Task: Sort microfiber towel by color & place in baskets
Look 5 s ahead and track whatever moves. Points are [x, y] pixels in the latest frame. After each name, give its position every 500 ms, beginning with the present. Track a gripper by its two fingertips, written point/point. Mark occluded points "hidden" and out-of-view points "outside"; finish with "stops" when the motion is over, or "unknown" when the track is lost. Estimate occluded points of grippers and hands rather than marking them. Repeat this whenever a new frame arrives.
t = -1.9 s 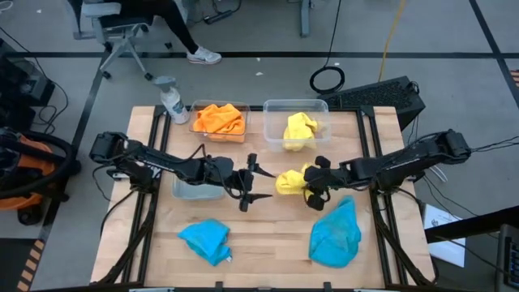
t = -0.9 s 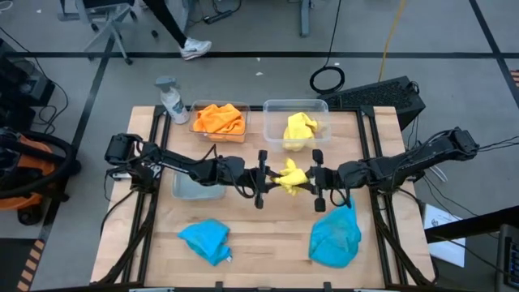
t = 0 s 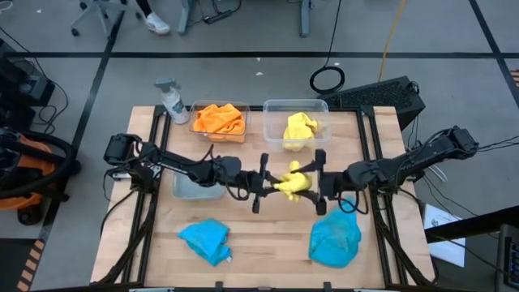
yellow microfiber towel: [293, 182] [293, 183] [293, 172] [293, 150] [292, 125] [289, 124] [287, 124] [286, 123] [284, 123] stops
robot's left gripper: [288, 187]/[288, 190] [289, 188]/[288, 191] [289, 177]/[287, 190] [277, 157]/[279, 173] [272, 155]/[275, 171] [270, 147]/[275, 162] [257, 134]/[266, 147] [261, 138]/[269, 151] [266, 144]/[272, 158] stops
robot's right gripper: [291, 190]/[291, 172] [290, 192]/[289, 183] [289, 181]/[289, 179] [292, 153]/[293, 151] [294, 118]/[295, 117] [289, 121]/[290, 119] [287, 122]/[287, 120] [285, 119]/[285, 117] [281, 120]/[282, 118] [279, 122]/[284, 115] [283, 121]/[289, 111]

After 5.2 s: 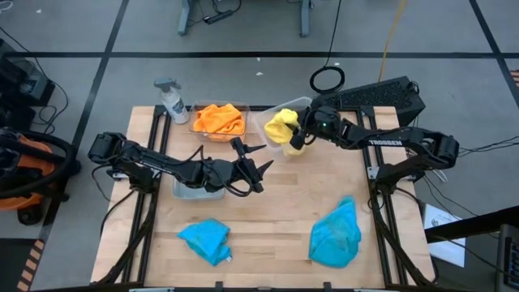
yellow microfiber towel: [281, 125] [281, 135] [281, 135] [284, 136] [290, 139] [291, 140] [292, 142] [290, 137] [288, 133] [287, 127] [287, 123]
yellow microfiber towel: [292, 135] [291, 136] [291, 137] [296, 138] [304, 141] [306, 142] [306, 143] [303, 139] [300, 135] [297, 131] [297, 129]
large clear plastic basket: [289, 127] [288, 130] [288, 130] [293, 131] [302, 134] [303, 135] [303, 135] [299, 131] [295, 127] [293, 122] [294, 120]
robot's left gripper: [267, 145]/[273, 160] [269, 146]/[275, 161] [269, 148]/[272, 163] [269, 138]/[273, 151] [267, 133]/[272, 146] [273, 138]/[278, 152] [280, 147]/[282, 162] [279, 140]/[282, 154] [270, 135]/[274, 148] [265, 129]/[271, 142] [265, 130]/[270, 143]
robot's right gripper: [285, 123]/[290, 113] [286, 130]/[293, 120] [285, 132]/[292, 123] [286, 131]/[291, 124] [286, 138]/[292, 128] [289, 137]/[297, 125] [289, 137]/[296, 124] [324, 139]/[330, 132] [343, 130]/[344, 129] [329, 137]/[329, 137] [324, 139]/[324, 139]

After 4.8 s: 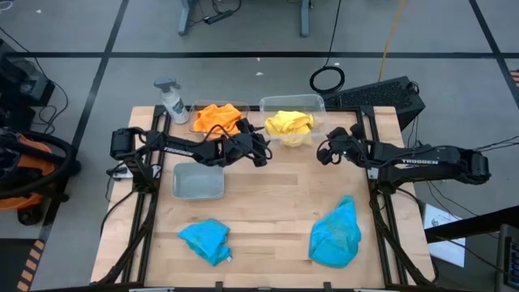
blue microfiber towel: [336, 235] [336, 235] [336, 235] [336, 235] [334, 234] [328, 229] [317, 222] [301, 207] [294, 179] [296, 174] [288, 186]
robot's left gripper: [265, 128]/[270, 140] [265, 139]/[269, 153] [272, 164]/[272, 179] [273, 178]/[270, 193] [273, 179]/[270, 194] [273, 180]/[270, 194] [274, 179]/[272, 194] [278, 187]/[274, 203] [282, 181]/[280, 197] [281, 185]/[279, 202] [276, 196]/[271, 212]
robot's right gripper: [327, 136]/[327, 136] [319, 159]/[319, 159] [333, 204]/[334, 203] [344, 234]/[346, 229] [340, 242]/[347, 224] [336, 234]/[338, 225] [324, 225]/[325, 223] [309, 207]/[309, 206] [299, 179]/[299, 178] [305, 164]/[305, 163] [291, 187]/[291, 186]

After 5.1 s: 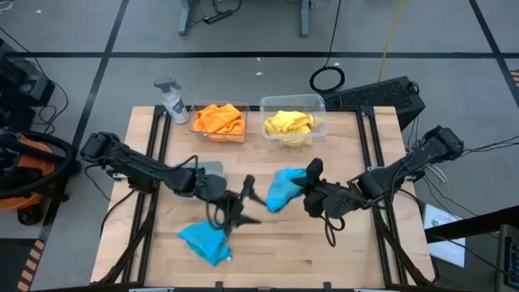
blue microfiber towel: [286, 188] [286, 193] [283, 192] [279, 195] [277, 194] [276, 193] [259, 189] [212, 183] [200, 183] stops
robot's left gripper: [270, 206]/[263, 221] [267, 195]/[262, 211] [281, 182]/[278, 199] [284, 181]/[281, 201] [284, 185]/[280, 202] [280, 189]/[280, 191] [264, 186]/[264, 189] [214, 176]/[214, 179] [198, 176]/[198, 178] [198, 175]/[200, 184] [198, 178]/[200, 193]
robot's right gripper: [291, 183]/[291, 182] [290, 186]/[290, 185] [287, 185]/[287, 184] [281, 189]/[281, 188] [278, 188]/[277, 187] [282, 188]/[280, 178] [291, 189]/[291, 175] stops

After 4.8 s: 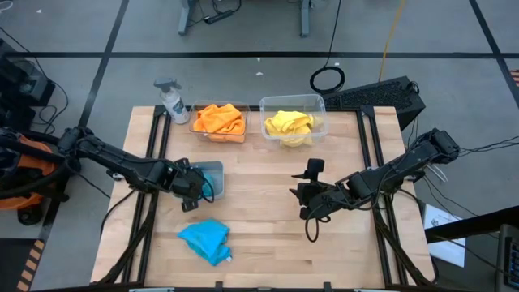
blue microfiber towel with tag: [207, 240] [207, 240] [207, 240] [207, 240] [207, 240] [209, 240] [215, 242] [226, 244] [244, 233] [266, 207] [268, 191]
robot's left gripper: [197, 179]/[200, 193] [196, 180]/[197, 189] [198, 181]/[198, 182] [198, 174]/[200, 184] [202, 217]/[200, 231] [206, 227]/[205, 239] [209, 230]/[209, 243] [223, 237]/[222, 241] [236, 231]/[236, 232] [261, 204]/[261, 205] [271, 188]/[270, 190]
robot's right gripper: [290, 188]/[292, 176] [290, 188]/[292, 176] [290, 188]/[292, 176] [290, 191]/[292, 179] [291, 192]/[292, 180] [291, 192]/[293, 180] [291, 192]/[293, 180] [291, 192]/[293, 180] [291, 192]/[293, 180] [286, 194]/[287, 182] [275, 201]/[275, 189]

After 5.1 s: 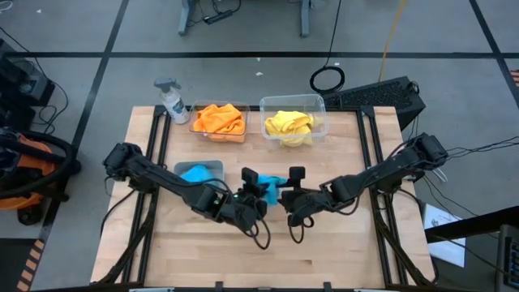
blue microfiber towel with tag: [268, 188] [259, 181] [256, 184] [257, 190] [258, 195] [257, 196] [255, 195] [253, 195] [254, 200] [257, 197] [232, 179]
robot's left gripper: [269, 186]/[269, 187] [253, 177]/[253, 179] [252, 179]/[252, 181] [253, 189]/[253, 191] [255, 193]/[255, 195] [261, 191]/[260, 198] [253, 193]/[252, 212] [237, 180]/[243, 196] [257, 178]/[258, 196] [259, 192]/[258, 194] [225, 179]/[226, 181]
robot's right gripper: [276, 199]/[276, 187] [282, 188]/[284, 177] [268, 194]/[268, 190] [265, 199]/[266, 196] [264, 202]/[265, 189] [262, 199]/[262, 193] [264, 188]/[264, 187] [263, 188]/[263, 187] [259, 193]/[259, 192] [262, 186]/[263, 181] [267, 185]/[272, 171]

